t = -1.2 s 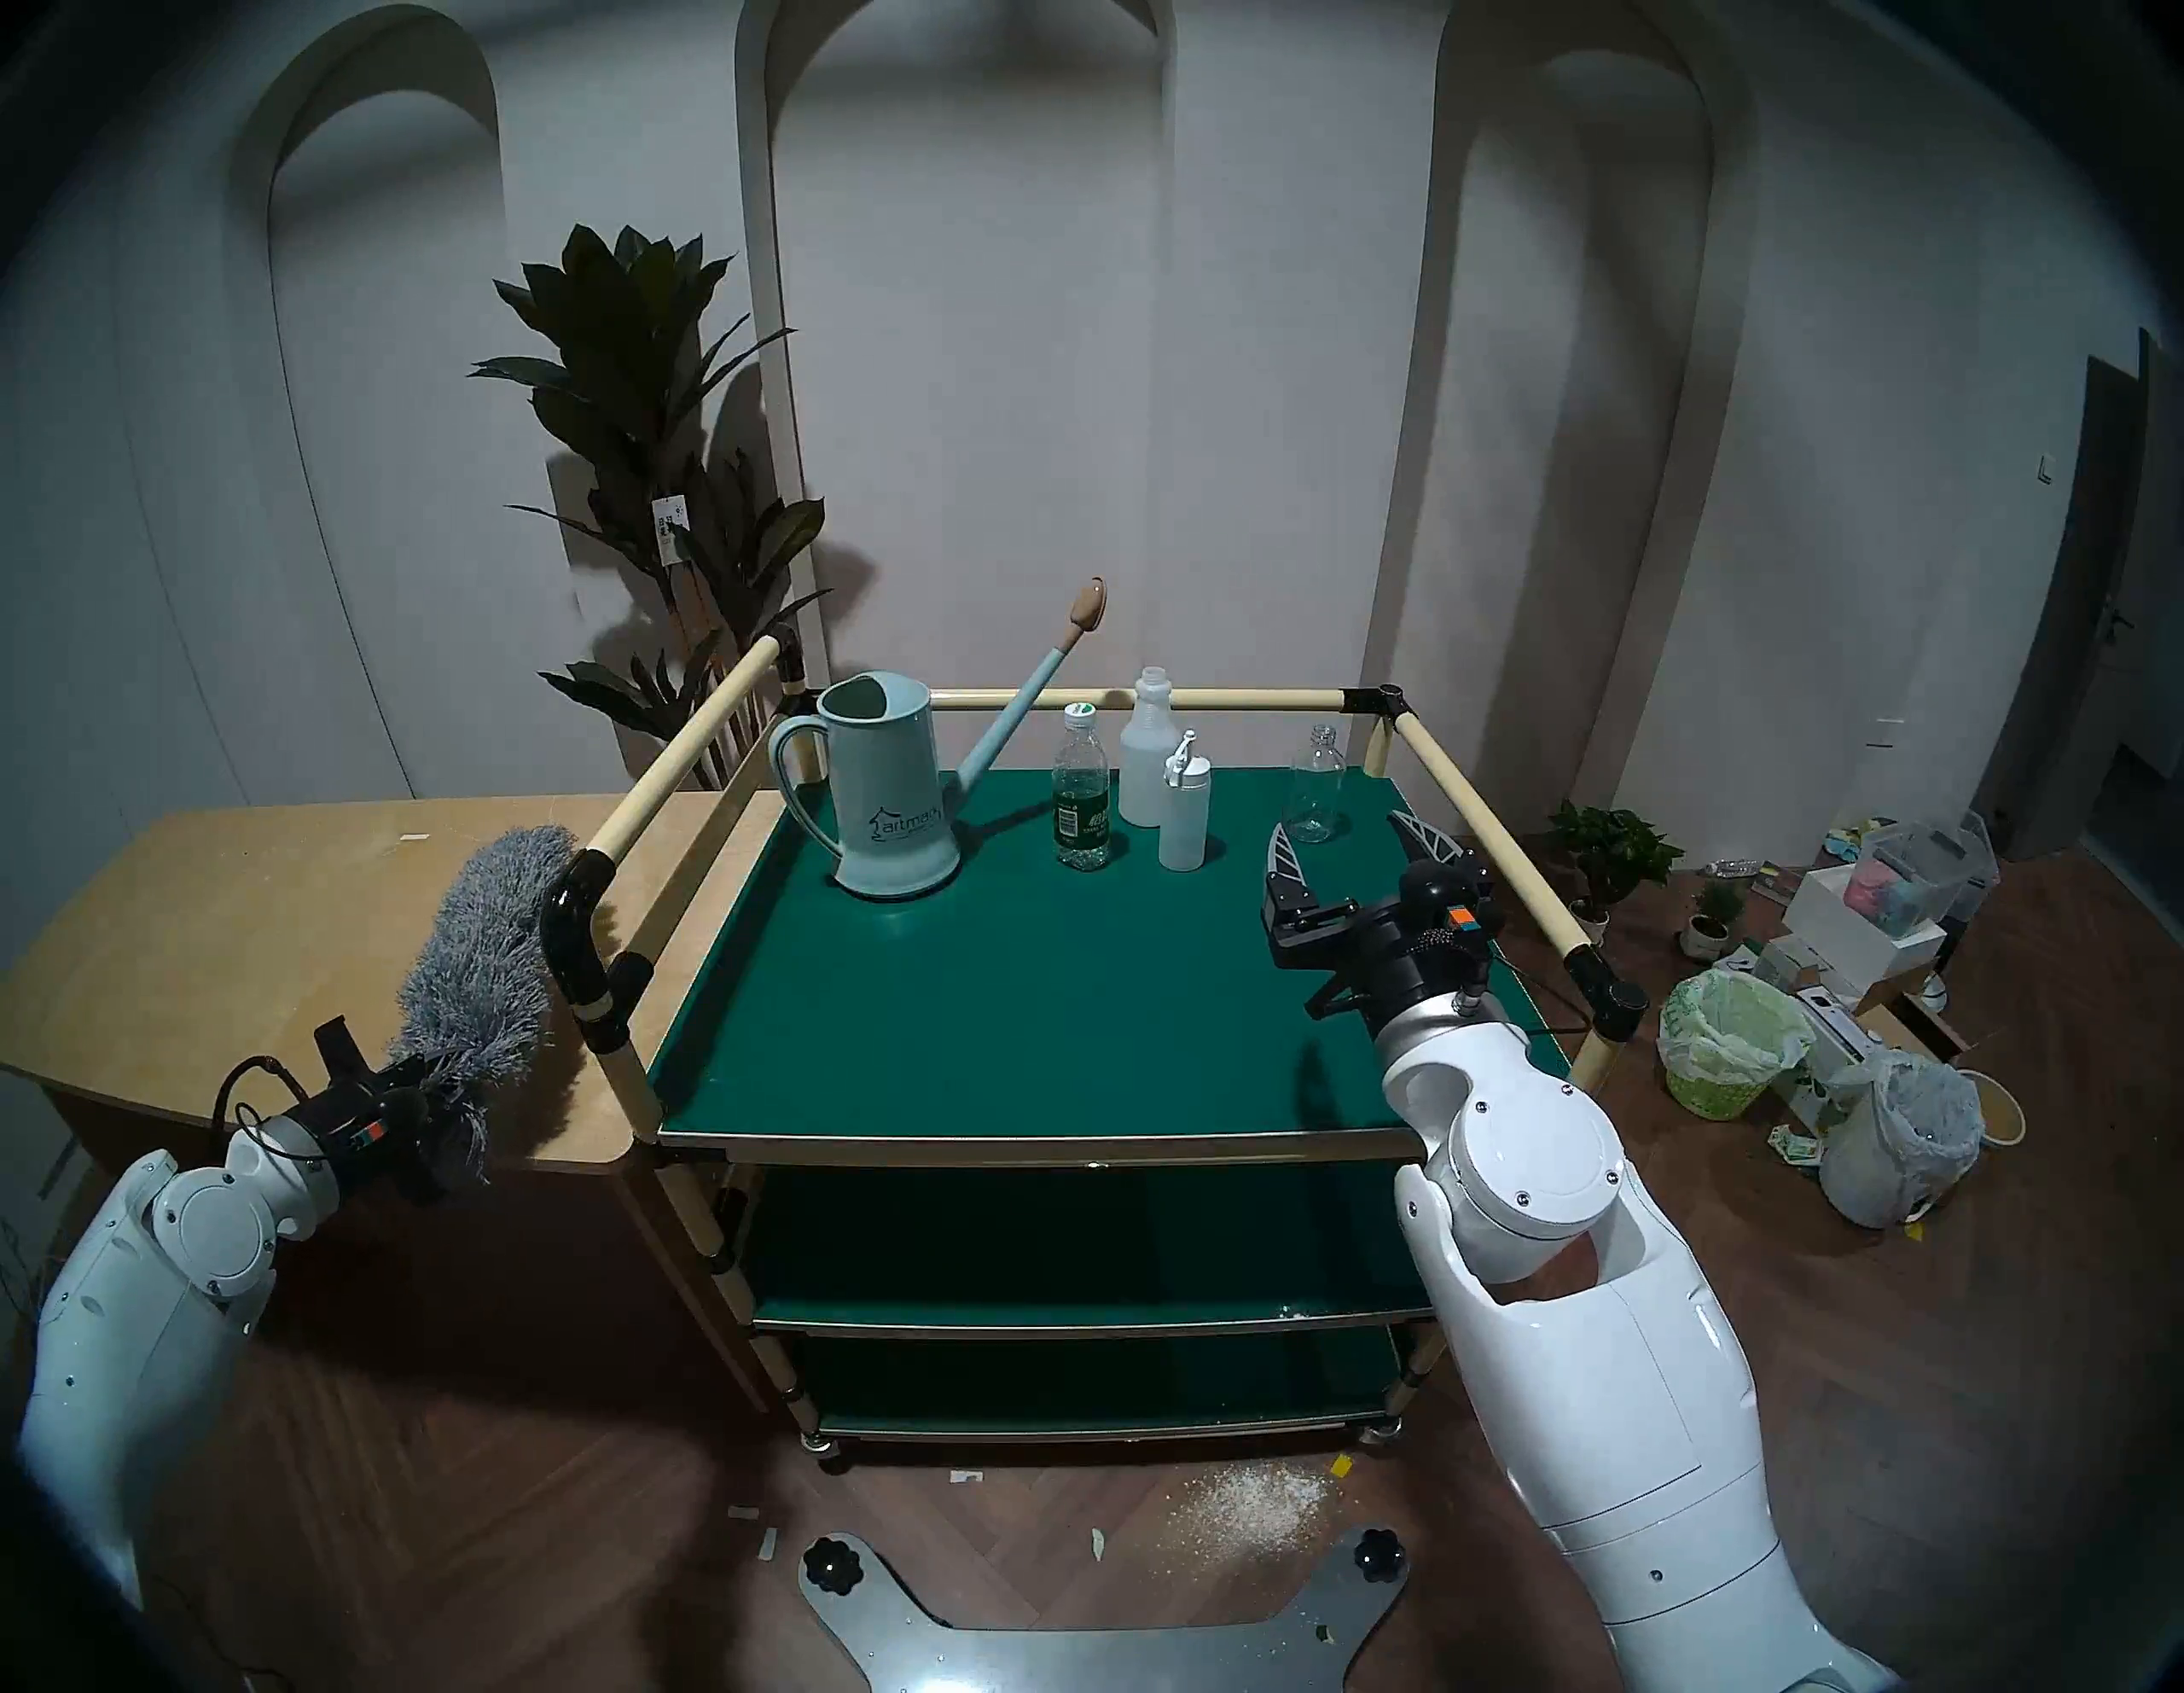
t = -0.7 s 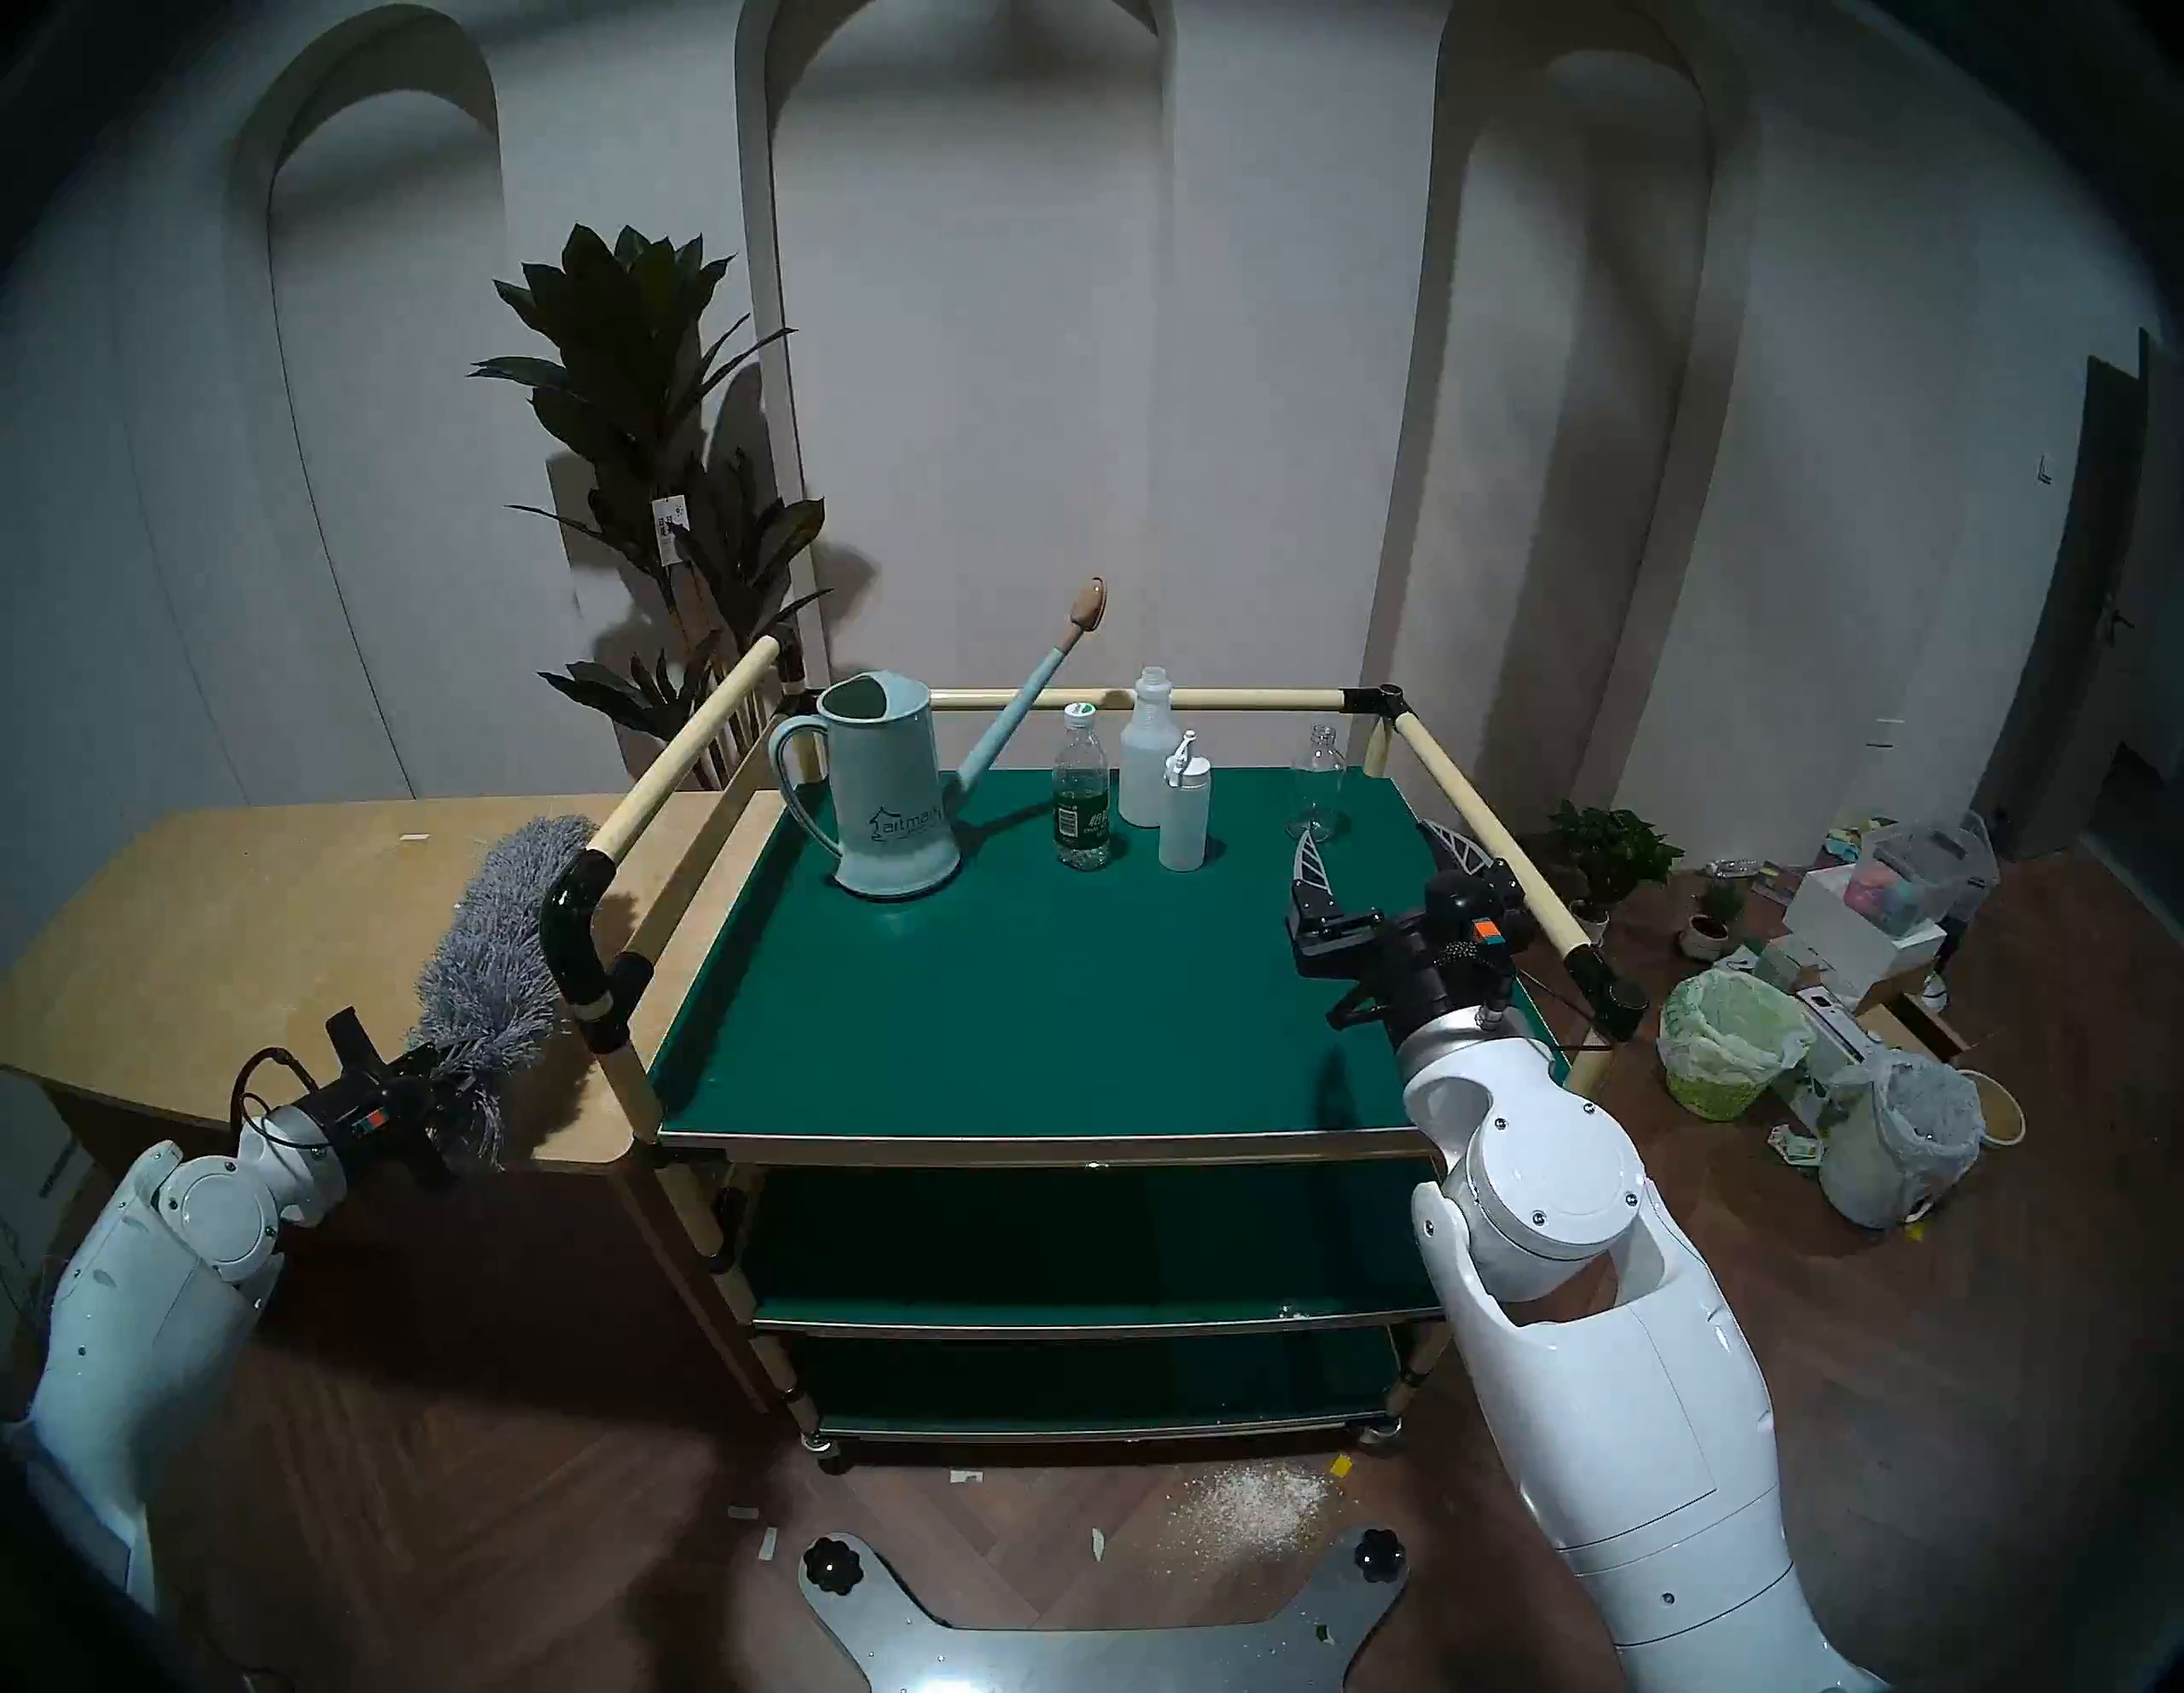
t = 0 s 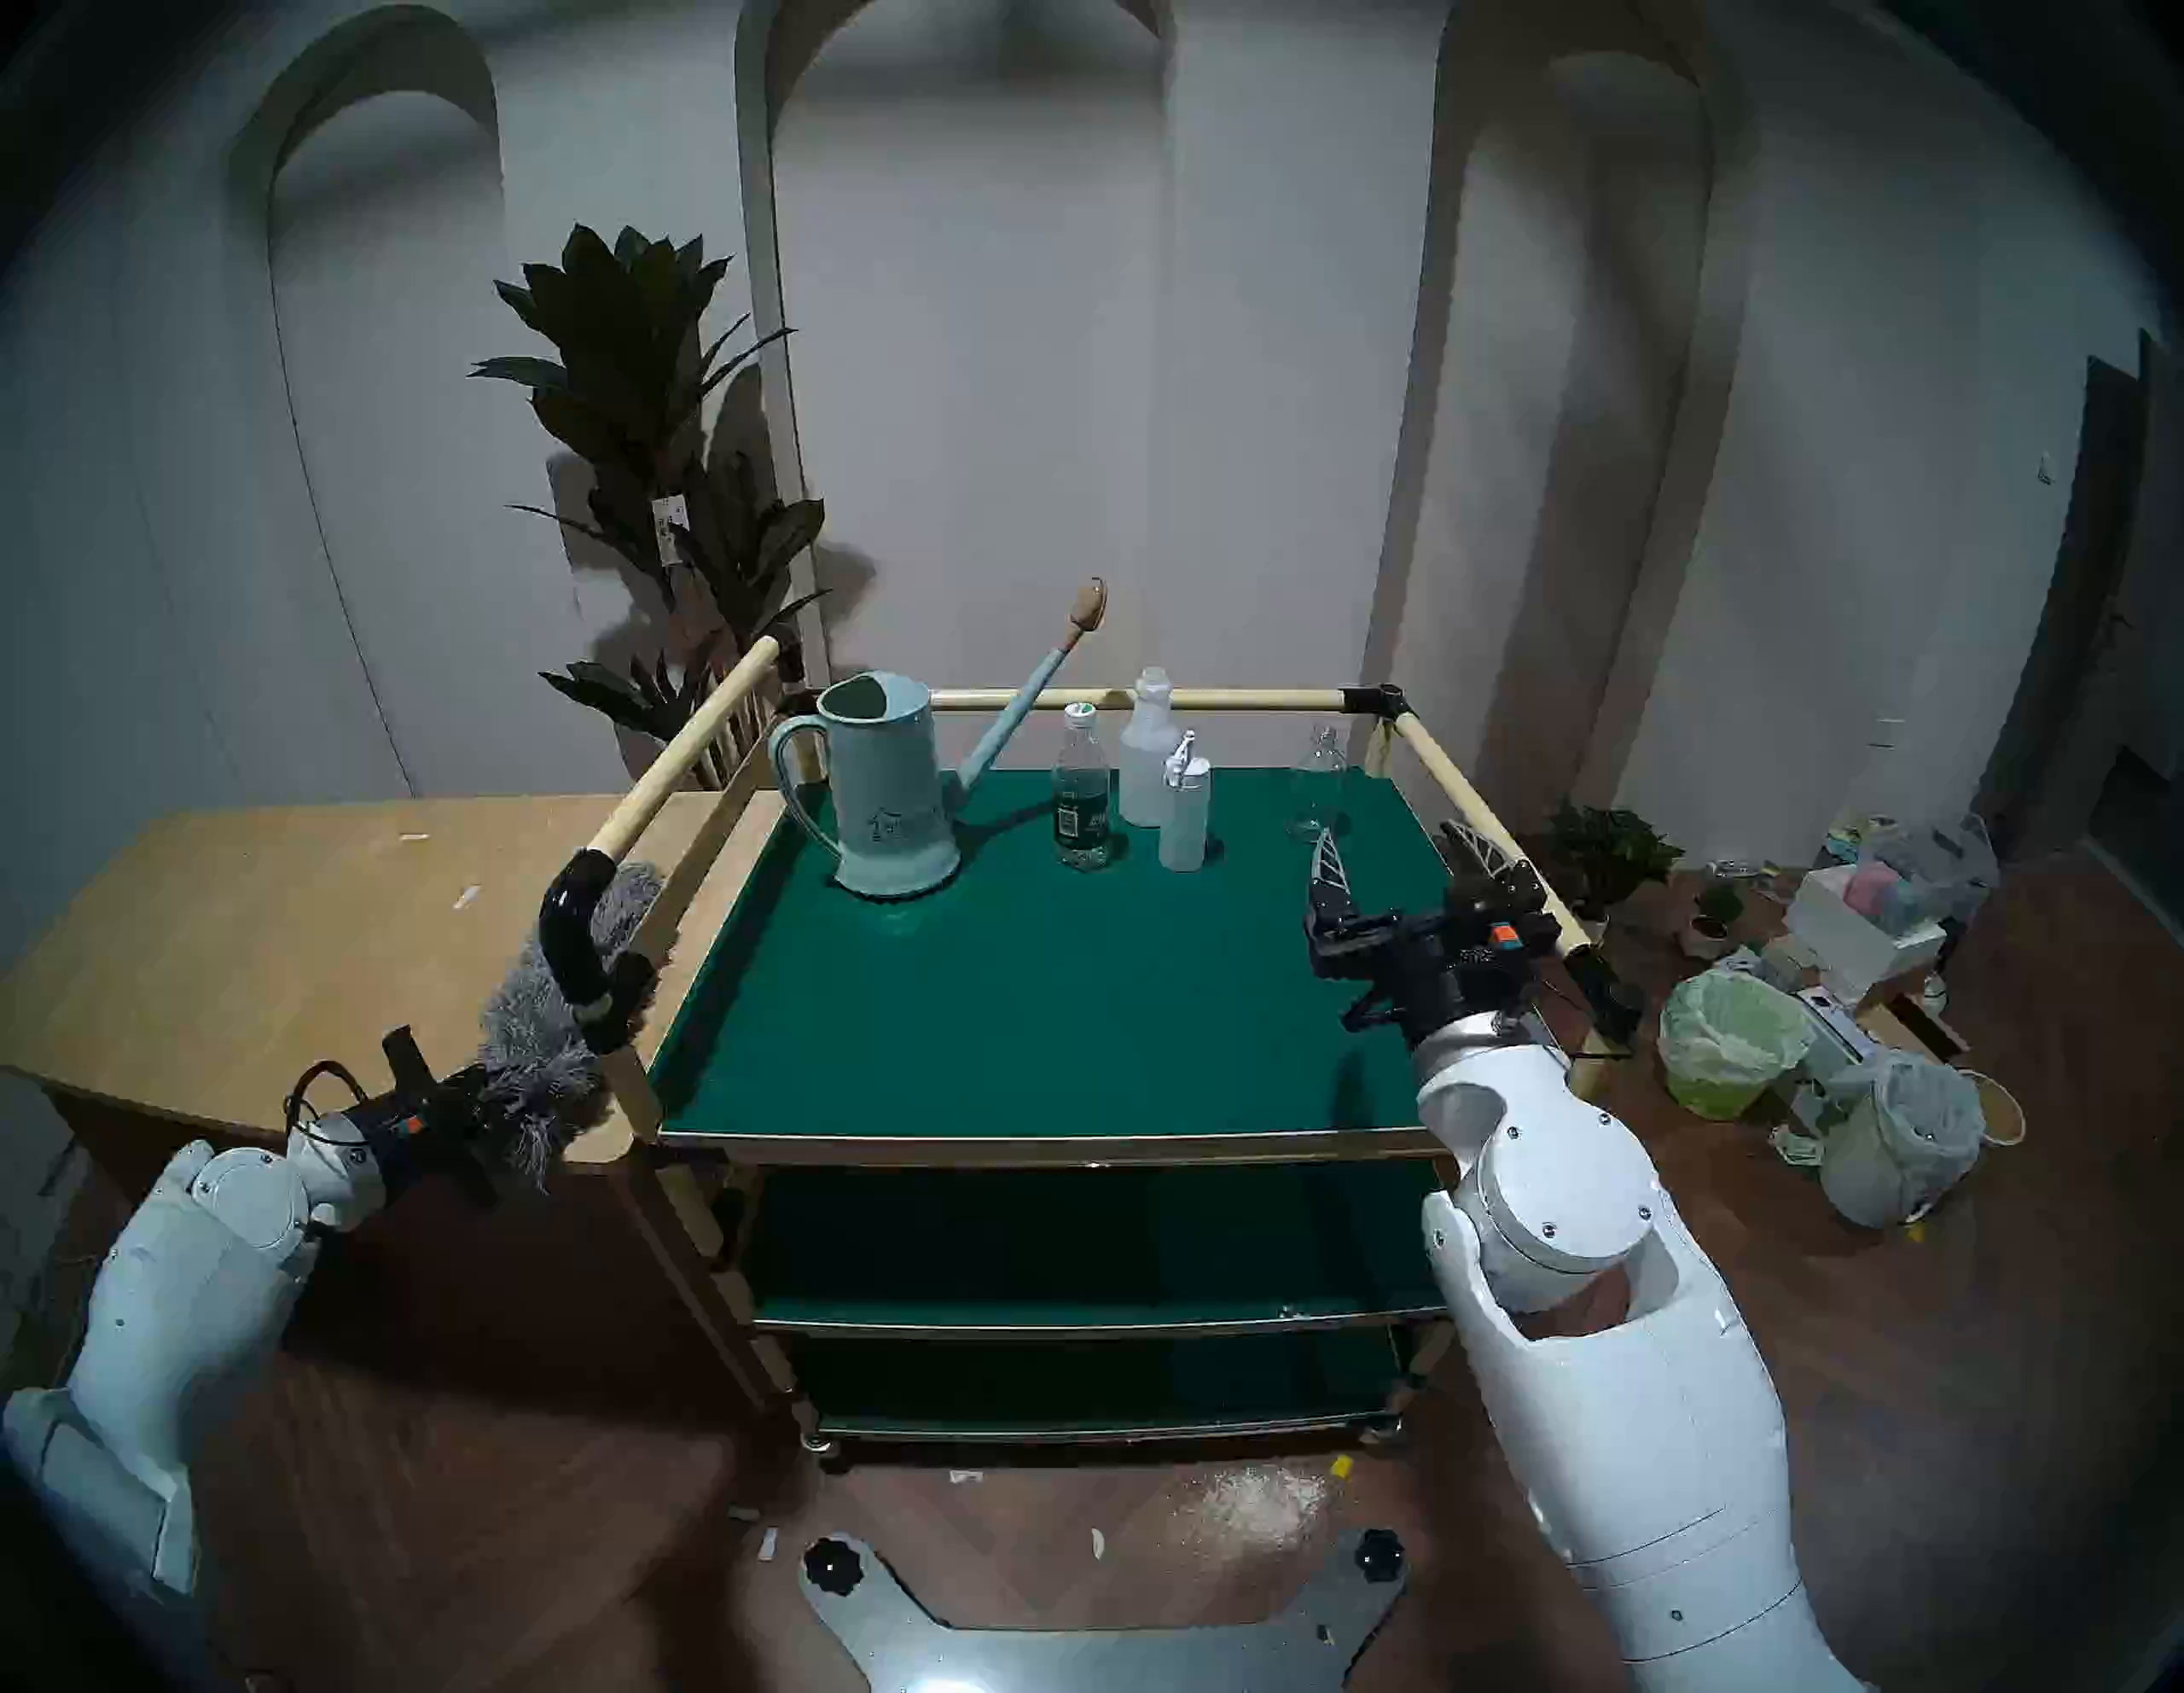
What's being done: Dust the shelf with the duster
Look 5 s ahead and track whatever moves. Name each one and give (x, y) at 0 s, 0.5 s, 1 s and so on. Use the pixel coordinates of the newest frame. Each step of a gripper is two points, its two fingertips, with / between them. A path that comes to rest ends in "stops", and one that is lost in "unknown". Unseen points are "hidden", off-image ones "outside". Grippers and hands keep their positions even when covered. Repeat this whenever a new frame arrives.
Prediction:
robot's left gripper: (549, 1066)/(551, 1069) (564, 1069)/(566, 1073) (541, 1016)/(585, 1094) (527, 1004)/(571, 1081) (494, 988)/(538, 1066) (475, 948)/(529, 1018) (445, 944)/(509, 987) (398, 925)/(465, 935) (329, 769)/(404, 791) (278, 587)/(356, 615) (432, 458)/(512, 502)

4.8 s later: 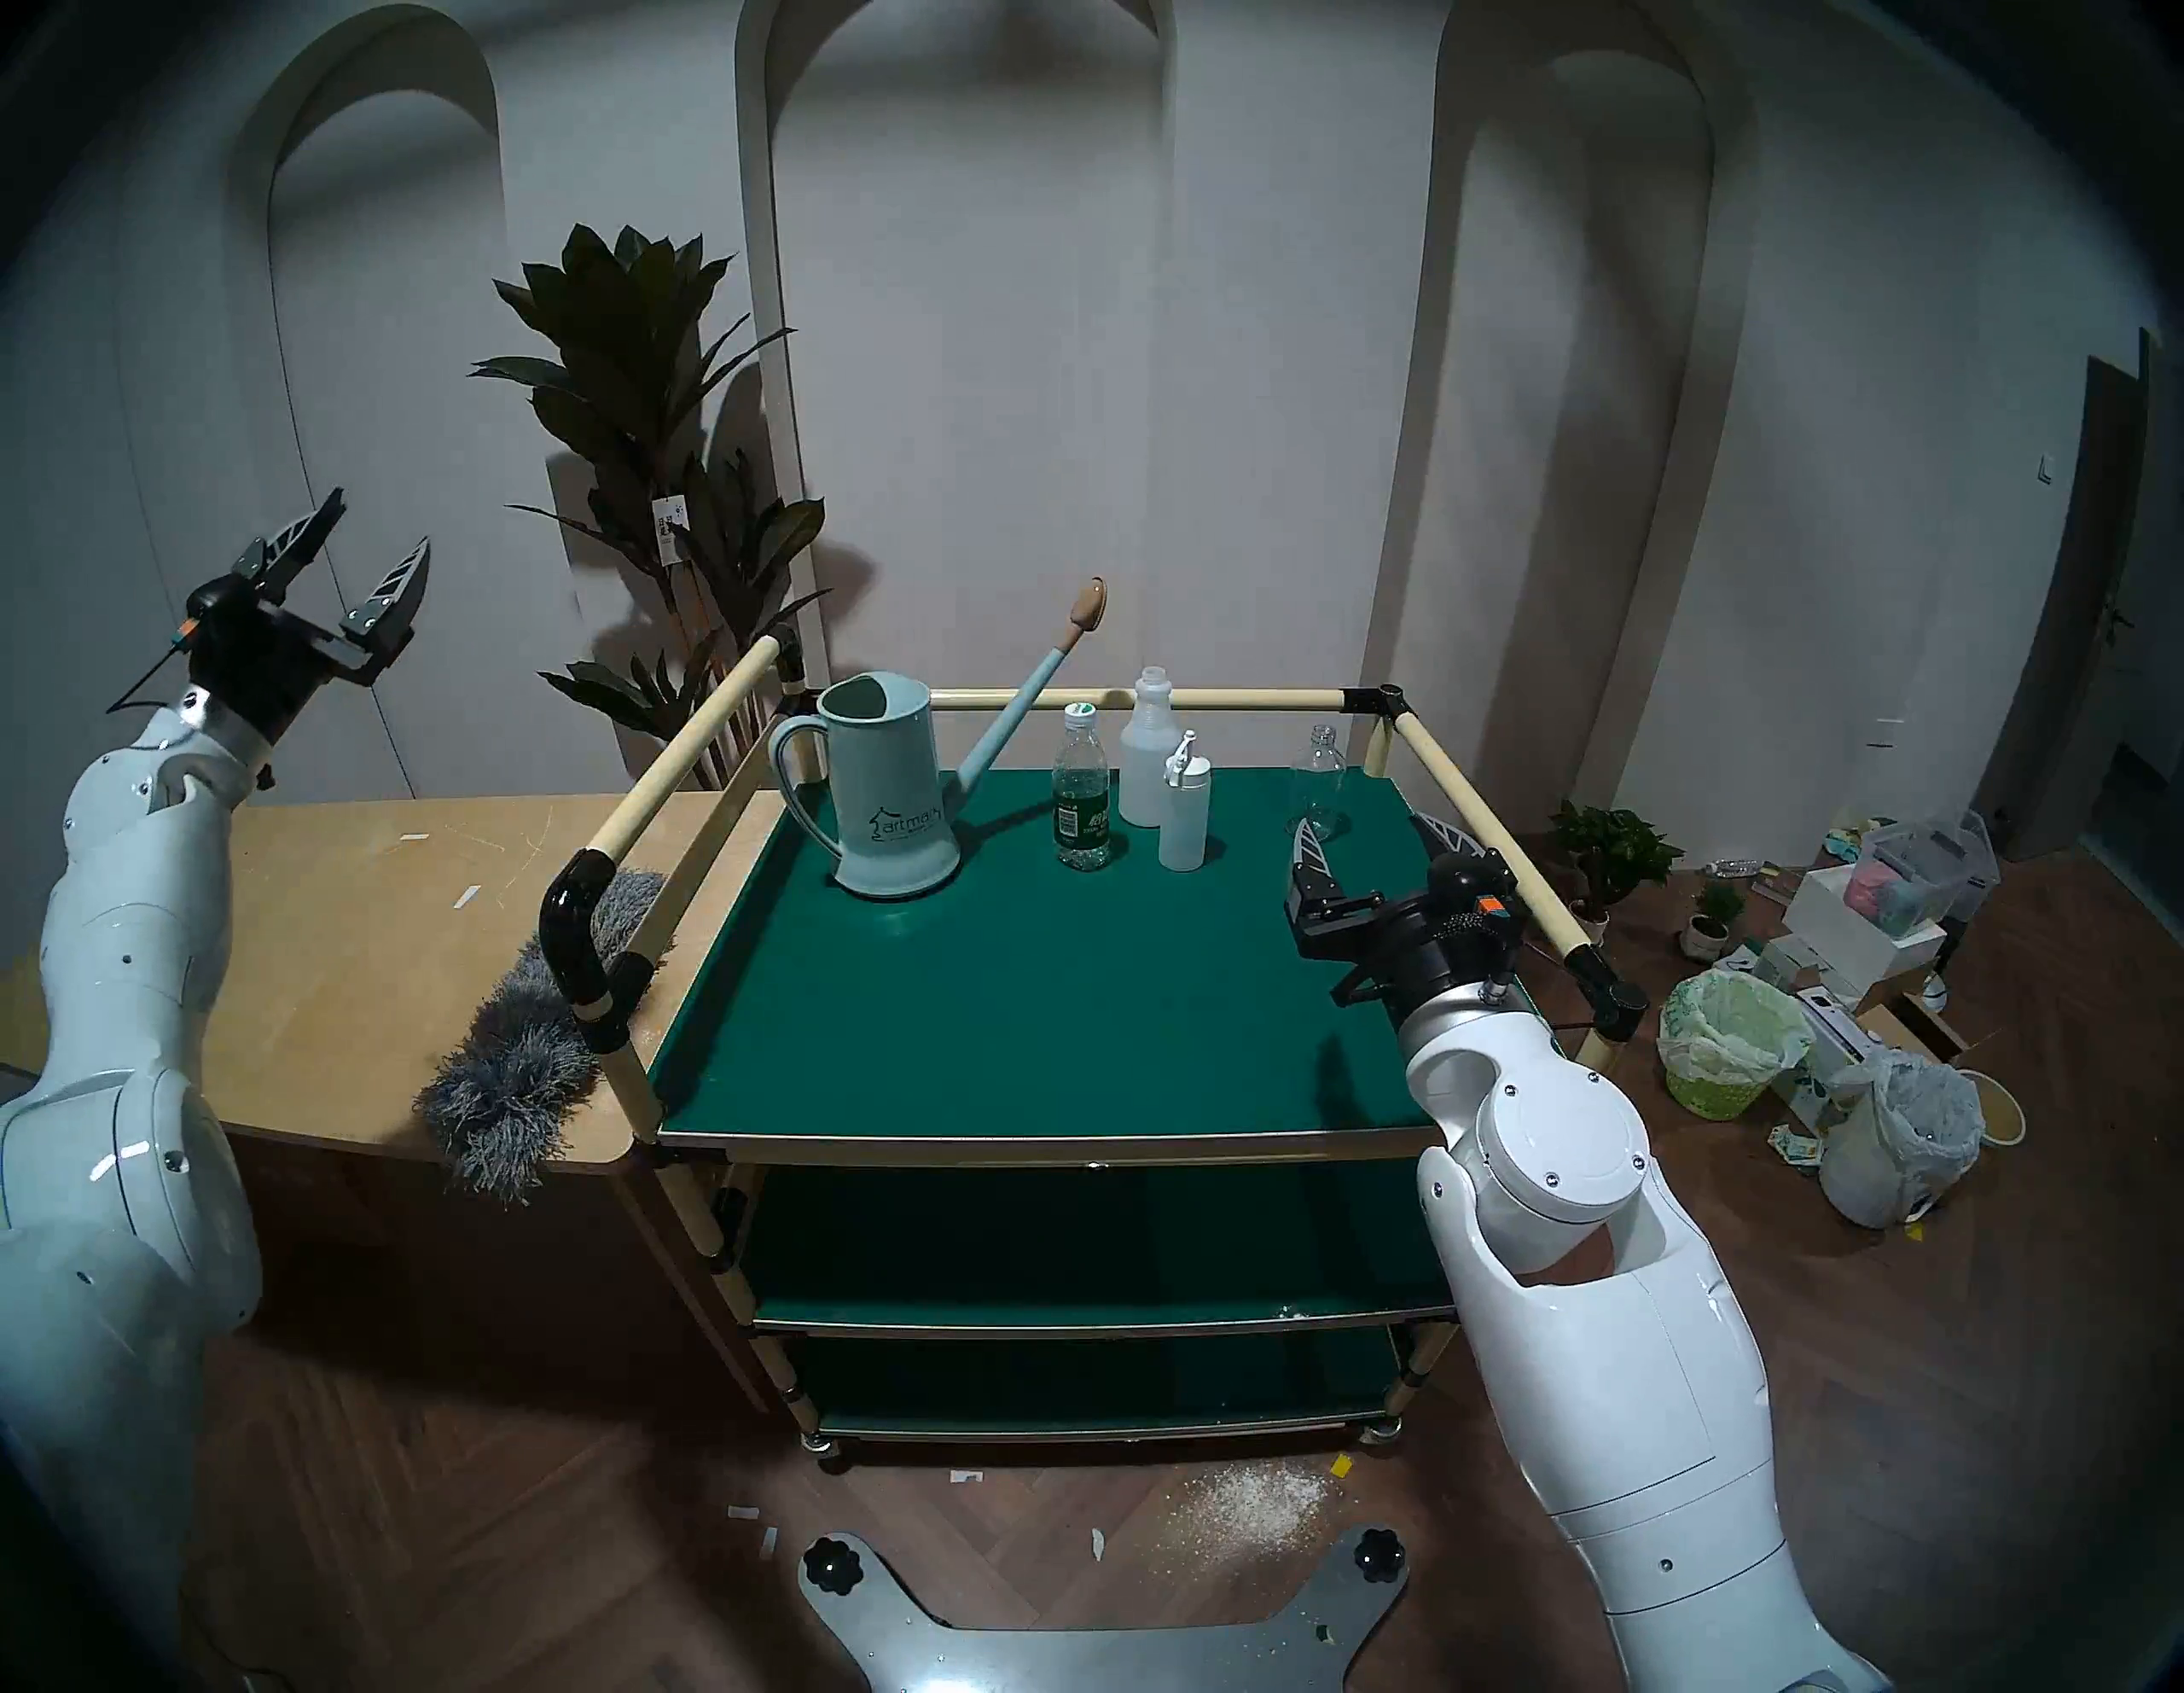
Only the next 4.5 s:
robot's left gripper: (344, 500)/(424, 537) (564, 405)/(641, 458) (725, 361)/(804, 403) (781, 422)/(861, 434) (842, 496)/(929, 502) (837, 609)/(931, 614) (810, 664)/(911, 665) (740, 772)/(843, 769) (767, 815)/(870, 817) (749, 824)/(851, 835)
robot's right gripper: (1413, 817)/(1307, 823) (1444, 804)/(1339, 805) (1466, 791)/(1361, 788) (1475, 777)/(1371, 770) (1475, 785)/(1373, 776) (1427, 802)/(1329, 795) (1383, 815)/(1289, 808) (1386, 815)/(1294, 807) (1387, 801)/(1293, 792) (1375, 801)/(1283, 791)

